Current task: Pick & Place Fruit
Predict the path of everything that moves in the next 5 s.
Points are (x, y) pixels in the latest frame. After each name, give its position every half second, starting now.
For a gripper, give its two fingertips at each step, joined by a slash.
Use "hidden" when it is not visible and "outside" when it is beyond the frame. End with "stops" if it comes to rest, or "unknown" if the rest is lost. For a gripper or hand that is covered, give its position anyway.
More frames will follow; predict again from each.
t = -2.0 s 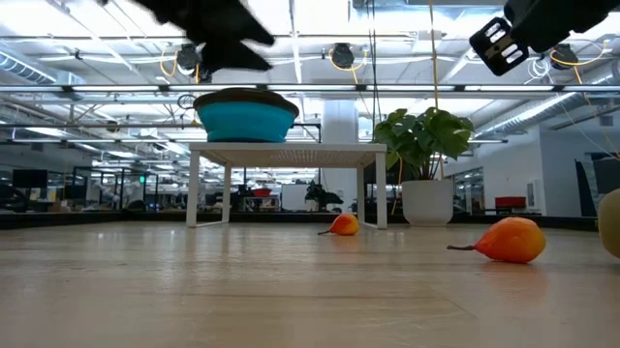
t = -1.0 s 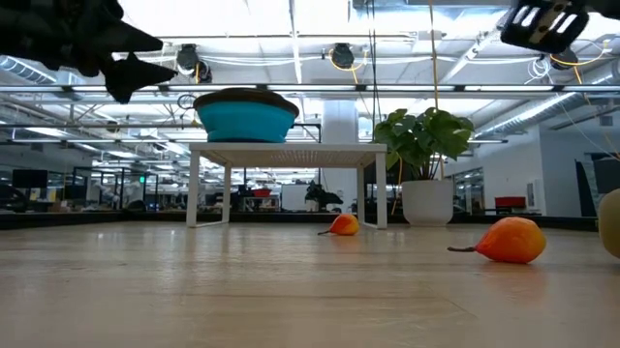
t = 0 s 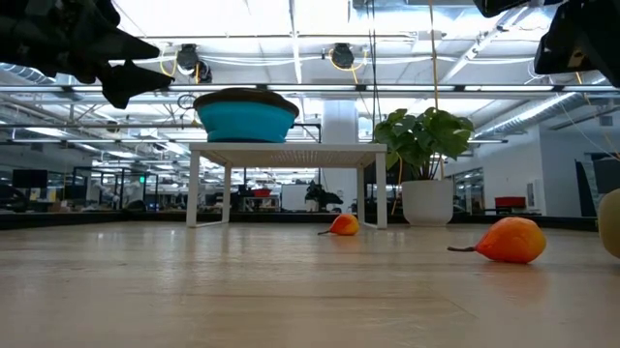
brown kiwi: (618, 223) (618, 223) (618, 223) (618, 223) (618, 222) (618, 217) (618, 211) (515, 119) (372, 1) (343, 5) (344, 11)
robot's left gripper: (174, 80)/(159, 54) (174, 80)/(159, 54) (174, 80)/(159, 55) (174, 80)/(159, 55) (174, 80)/(159, 55) (173, 82)/(159, 57) (173, 85)/(158, 60) (173, 84)/(158, 59) (176, 67)/(162, 33) (181, 56)/(173, 13) (208, 49)/(203, 4)
robot's right gripper: outside outside outside outside outside outside outside (522, 109)/(526, 156) outside outside/(335, 9) outside

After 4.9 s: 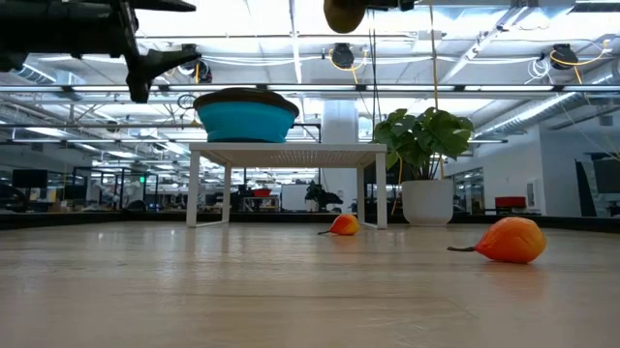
brown kiwi: (344, 11) hidden hidden hidden (334, 2) (325, 3) (318, 4) (317, 3) (314, 0) (300, 4) (279, 6)
robot's left gripper: (201, 50)/(195, 6) (248, 5)/outside outside (309, 8)/outside (305, 13)/outside (305, 13)/outside (305, 12)/outside (310, 8)/outside outside (293, 2)/outside (269, 2)/outside
robot's right gripper: outside outside outside outside/(328, 6) outside/(333, 11) outside/(313, 22) outside/(313, 22) outside/(313, 22) outside/(315, 16) outside outside

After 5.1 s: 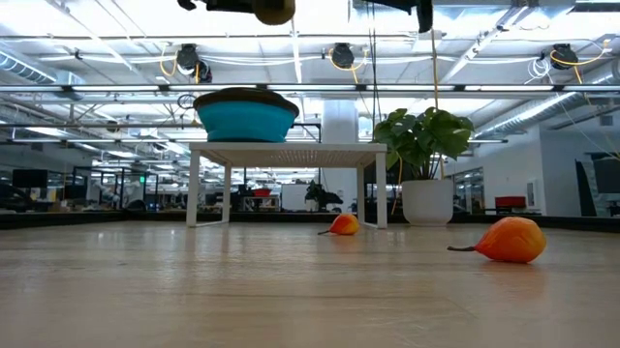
brown kiwi: (274, 7) (259, 28) (250, 63) (246, 72) (249, 91) hidden hidden hidden hidden hidden hidden
robot's left gripper: (266, 6)/(283, 2) (252, 27)/(266, 21) (244, 65)/(257, 61) (240, 71)/(247, 66) (242, 87)/(248, 81) (244, 102)/(251, 96) (239, 104)/(246, 100) (242, 116)/(249, 112) (239, 117)/(247, 114) (236, 112)/(248, 107) (221, 66)/(235, 51)
robot's right gripper: outside outside outside (437, 10)/(437, 10) (457, 6)/(457, 6) (482, 24)/(482, 24) (491, 47)/(491, 48) stops

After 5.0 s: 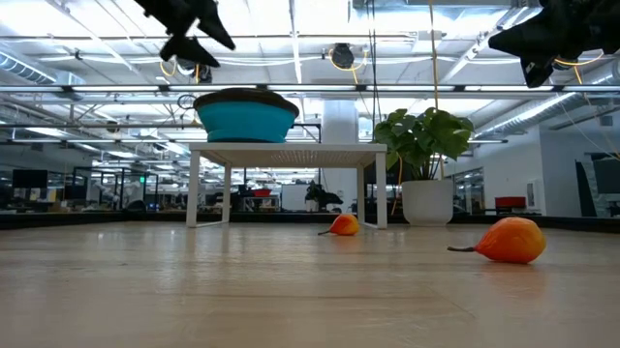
red-orange pear: (511, 240) (511, 240) (511, 240) (511, 240) (511, 240) (511, 240) (511, 240) (511, 240) (511, 240) (498, 217) (434, 105)
robot's left gripper: (221, 66)/(235, 51) (225, 40)/(229, 30) (229, 32)/(230, 31) (196, 49)/(196, 49) (159, 57)/(159, 56) (141, 56)/(140, 55) stops
robot's right gripper: (489, 46)/(489, 46) (488, 57)/(488, 57) (473, 35)/(473, 35) (502, 2)/(502, 2) (499, 32)/(499, 32) (498, 68)/(487, 77) (557, 97)/(507, 129) (521, 141)/(480, 162) (527, 253)/(485, 251) (524, 263)/(488, 258) (492, 203)/(471, 209)

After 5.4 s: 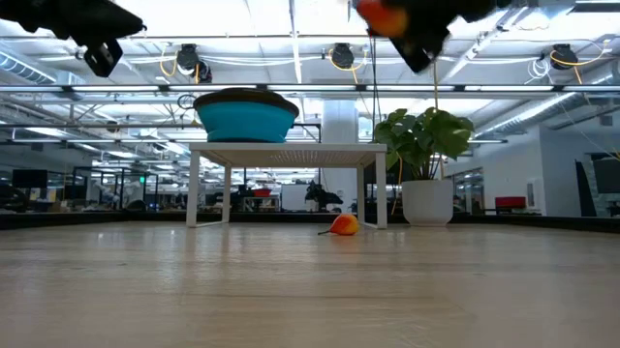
red-orange pear: (383, 15) hidden hidden hidden hidden hidden hidden hidden hidden (287, 3) (279, 32)
robot's left gripper: (144, 29)/(143, 26) (164, 2)/(163, 0) outside outside outside outside outside outside outside outside (288, 20)/(290, 18)
robot's right gripper: (385, 14)/(374, 37) outside outside outside outside outside outside outside outside (315, 8)/(316, 26) (361, 13)/(360, 17)

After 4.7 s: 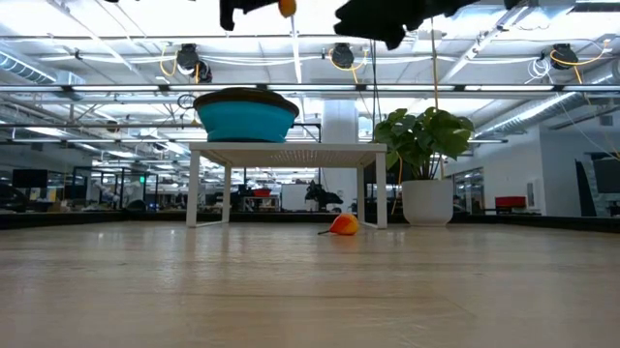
red-orange pear: (287, 3) (274, 44) (258, 57) (255, 64) hidden hidden hidden hidden hidden hidden hidden
robot's left gripper: outside (284, 42)/(285, 40) (269, 54)/(270, 53) (274, 75)/(275, 74) (276, 93)/(278, 92) (272, 98)/(274, 98) (266, 88)/(273, 86) (245, 39)/(251, 32) (218, 20)/(218, 19) (194, 5)/(194, 5) (166, 6)/(166, 6)
robot's right gripper: (336, 16)/(335, 29) (377, 16)/(377, 16) (413, 18)/(413, 18) (433, 19)/(433, 20) (433, 20)/(433, 20) (433, 20)/(433, 20) (432, 10)/(432, 11) (414, 15)/(414, 16) (386, 14)/(385, 14) (352, 30)/(351, 33) (330, 75)/(327, 80)

